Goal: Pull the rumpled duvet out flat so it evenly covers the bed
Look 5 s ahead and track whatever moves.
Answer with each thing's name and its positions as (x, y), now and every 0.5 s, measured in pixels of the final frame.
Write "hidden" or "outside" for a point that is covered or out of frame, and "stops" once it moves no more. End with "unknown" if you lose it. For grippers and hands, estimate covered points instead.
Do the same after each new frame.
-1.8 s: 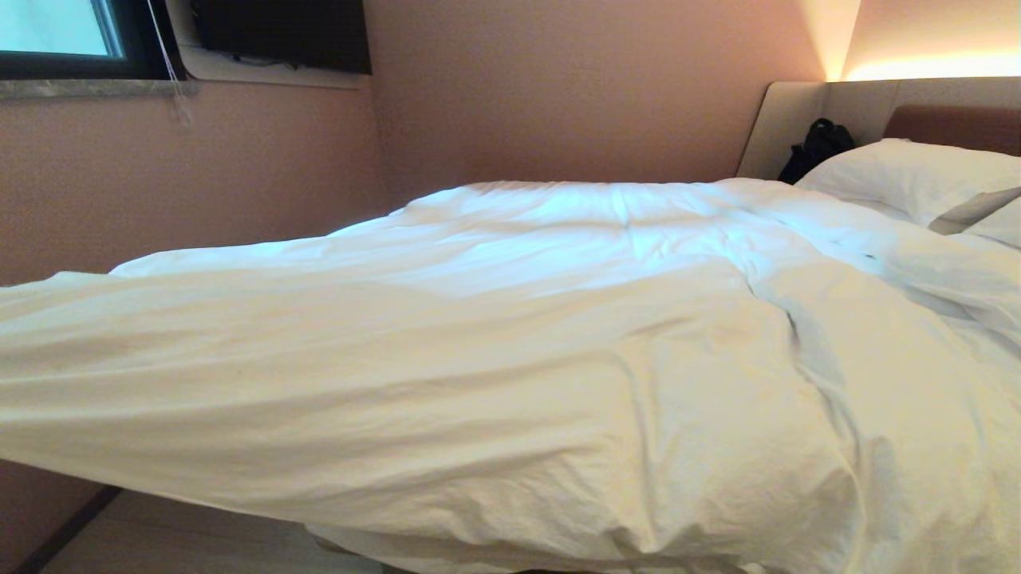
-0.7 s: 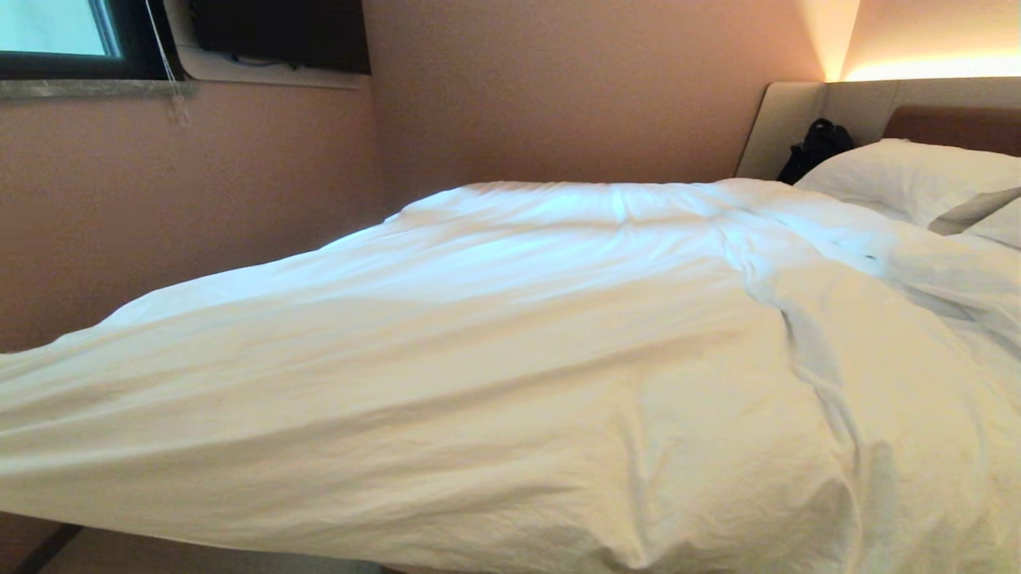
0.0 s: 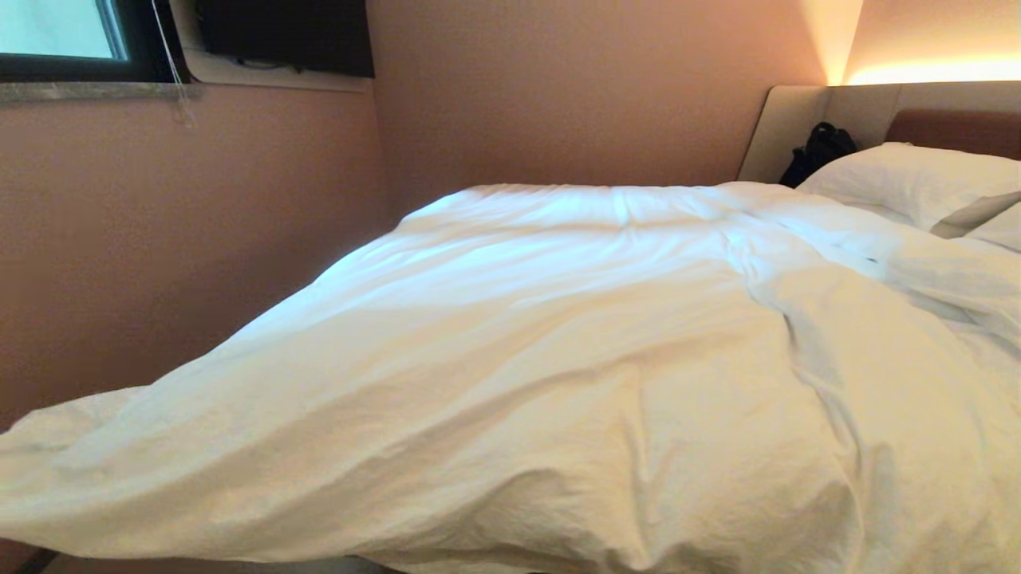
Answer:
white duvet: (590, 397) (615, 395) (624, 391) stops
robot's left gripper: outside outside outside outside (23, 311) (45, 385) (9, 442) outside outside outside (25, 551)

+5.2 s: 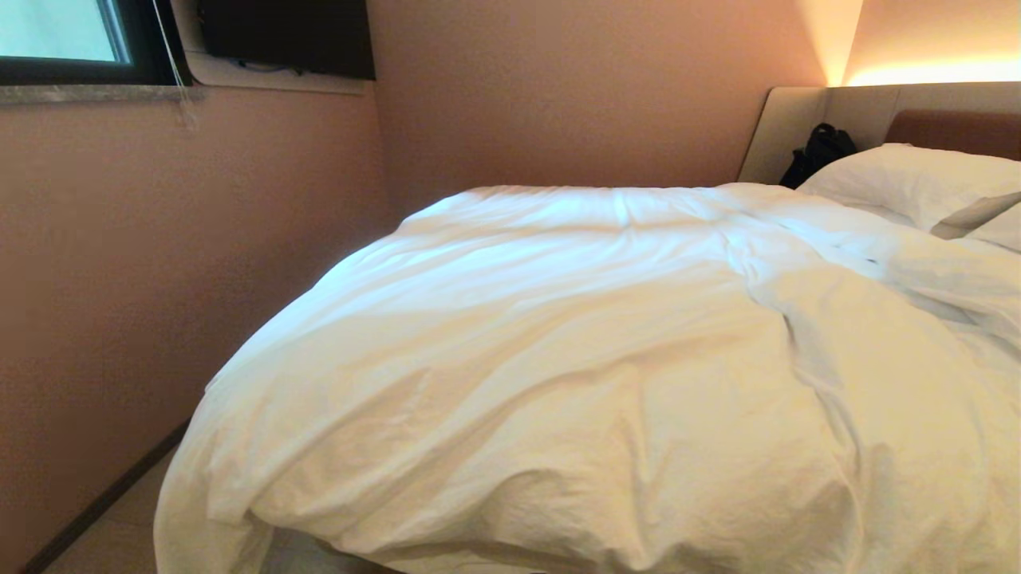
white duvet: (624, 391) (624, 391) (624, 391) (624, 391) (624, 391) (624, 391) (624, 391) (629, 391) (637, 392) (654, 392) (681, 390)

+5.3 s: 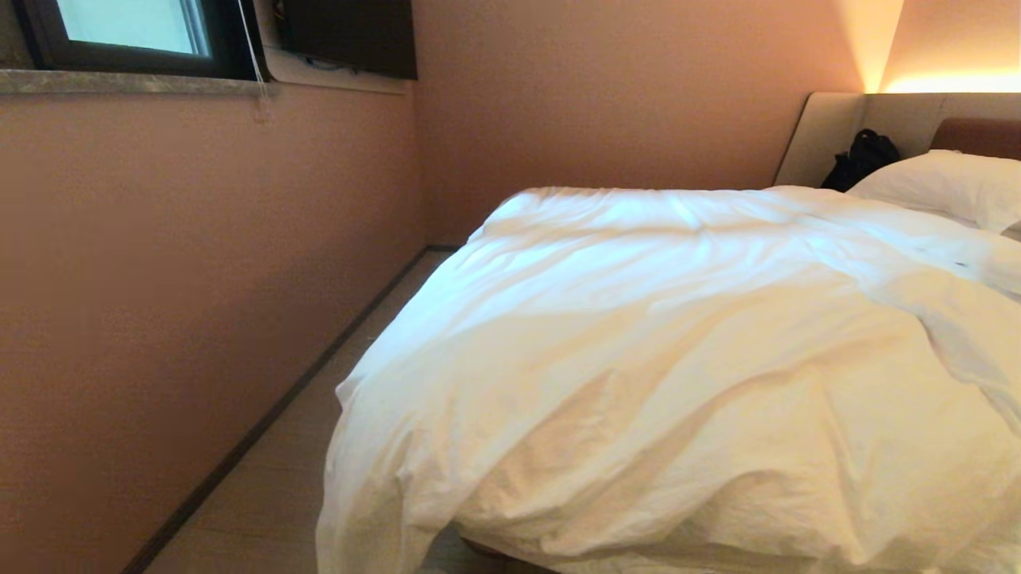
white duvet: (699, 389) (722, 387) (745, 385) (768, 383) (782, 382) (783, 372) (775, 355) (772, 341) stops

